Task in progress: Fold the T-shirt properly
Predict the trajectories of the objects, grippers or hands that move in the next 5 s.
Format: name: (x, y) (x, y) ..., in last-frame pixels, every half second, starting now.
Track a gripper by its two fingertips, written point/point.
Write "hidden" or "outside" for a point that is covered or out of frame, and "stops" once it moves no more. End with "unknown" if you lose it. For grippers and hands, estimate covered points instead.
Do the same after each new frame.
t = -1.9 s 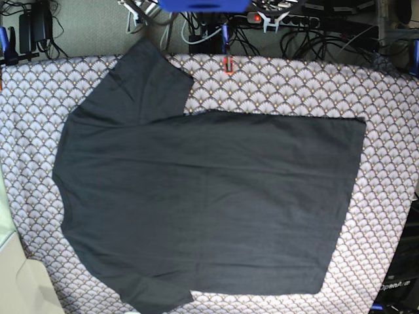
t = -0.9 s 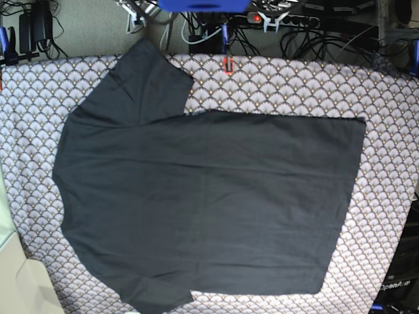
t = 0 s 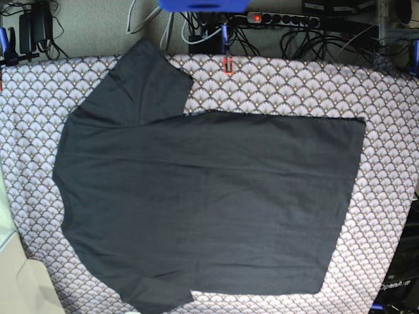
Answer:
robot's left gripper: outside outside (357, 44)/(357, 44) (377, 104)/(377, 104) (374, 111)/(374, 111) (374, 109)/(374, 109) (379, 108)/(379, 108) (381, 107)/(381, 107) (381, 108)/(381, 108) (384, 112)/(384, 112) (387, 110)/(373, 113)
robot's right gripper: outside outside (100, 53)/(98, 53) (106, 78)/(105, 78) (118, 73)/(107, 73) (132, 69)/(117, 67) (133, 72)/(119, 70) (121, 75)/(107, 72) (136, 73)/(122, 70) (139, 75)/(130, 74) (135, 72)/(134, 72)

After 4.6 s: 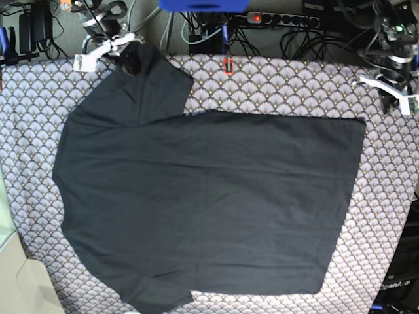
dark grey T-shirt: (198, 190) (198, 190) (198, 190) (198, 190) (198, 190) (198, 190) (198, 202) (198, 214) (198, 224) (198, 229) (199, 229)
robot's left gripper: (384, 112)/(384, 112) (386, 114)/(372, 117) (380, 128)/(367, 133) (367, 128)/(355, 133) (355, 129)/(348, 132) (355, 136)/(354, 136) (362, 156)/(361, 157) (360, 177)/(359, 177) (359, 205)/(358, 205) (349, 231)/(348, 231) (349, 229)/(348, 229)
robot's right gripper: (137, 73)/(133, 72) (135, 72)/(134, 72) (136, 75)/(135, 75) (136, 76)/(135, 76) (136, 77)/(135, 77) (131, 85)/(130, 85) (112, 128)/(112, 128) (103, 187)/(102, 187) (101, 222)/(100, 221) (115, 233)/(114, 233) (108, 242)/(107, 242)

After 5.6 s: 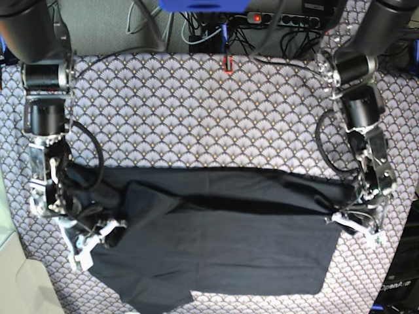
robot's left gripper: (351, 227)/(350, 228) (356, 221)/(346, 225) (361, 212)/(339, 220) (358, 208)/(345, 213) (369, 192)/(356, 198) (362, 179)/(344, 188) (356, 184)/(338, 192) (347, 187)/(346, 188) stops
robot's right gripper: (116, 244)/(115, 244) (115, 246)/(107, 246) (103, 234)/(82, 230) (100, 208)/(79, 206) (95, 201)/(74, 200) (96, 199)/(75, 198) (97, 196)/(76, 195) (92, 198)/(72, 197) (86, 186)/(67, 183) (77, 181)/(58, 177) (73, 177)/(65, 176)

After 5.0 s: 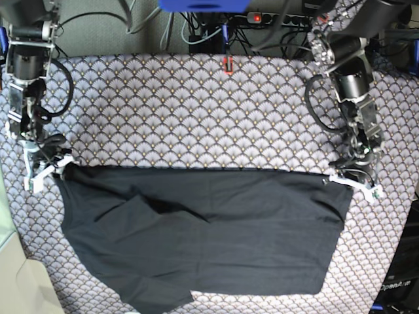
dark grey T-shirt: (199, 230) (202, 221) (206, 212) (208, 201) (208, 183) (208, 165) (208, 162) stops
robot's left gripper: (348, 187)/(347, 188) (348, 186)/(347, 187) (356, 175)/(355, 176) (364, 147)/(363, 148) (370, 131)/(369, 132) (370, 107)/(369, 107) (371, 106)/(368, 106) (379, 107)/(363, 110) (400, 126)/(384, 131) (402, 150)/(387, 156) (414, 150)/(397, 155)
robot's right gripper: (73, 177)/(65, 176) (71, 175)/(70, 174) (76, 156)/(75, 156) (72, 133)/(71, 133) (66, 106)/(65, 106) (69, 89)/(68, 89) (67, 88)/(65, 88) (58, 86)/(40, 87) (21, 110)/(3, 109) (60, 201)/(41, 202) (86, 214)/(68, 212)

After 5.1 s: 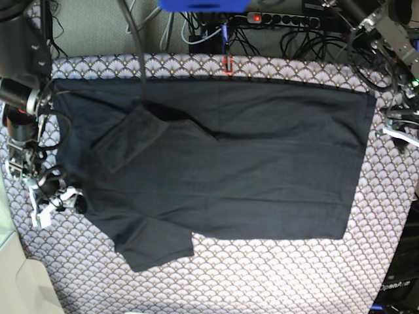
robot's left gripper: (415, 147)/(398, 153) (415, 152)/(398, 158) (393, 209)/(378, 217) (360, 222)/(340, 231) (365, 226)/(345, 237) (359, 227)/(333, 241) (362, 200)/(336, 212) (353, 202)/(343, 207) (347, 204)/(346, 205) (346, 205)/(345, 205) (341, 204)/(339, 205)
robot's right gripper: (85, 211)/(68, 209) (86, 200)/(74, 198) (82, 198)/(81, 198) (81, 203)/(80, 203) (80, 210)/(79, 210) (85, 197)/(84, 197) (83, 194)/(82, 194) stops

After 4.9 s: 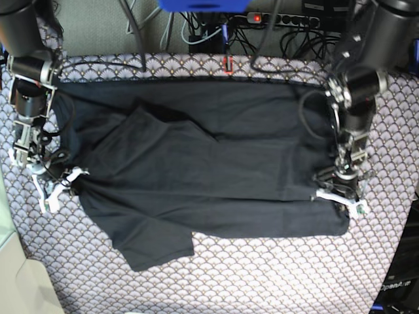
dark grey T-shirt: (208, 162) (208, 160) (207, 148) (206, 140) (205, 134) stops
robot's left gripper: (339, 209)/(338, 209) (351, 209)/(350, 209) (357, 200)/(356, 200) (371, 185)/(370, 186) (374, 184)/(373, 184) (370, 179)/(369, 179) (368, 178)/(366, 178) (368, 178)/(367, 178) (368, 178)/(367, 178) (365, 177)/(364, 178) (363, 178)/(361, 178)
robot's right gripper: (81, 193)/(80, 193) (80, 187)/(79, 187) (80, 171)/(78, 172) (48, 159)/(47, 159) (44, 140)/(43, 141) (34, 143)/(32, 143) (25, 149)/(24, 149) (42, 156)/(41, 157) (60, 165)/(44, 170) (61, 170)/(45, 174) (57, 168)/(41, 172)

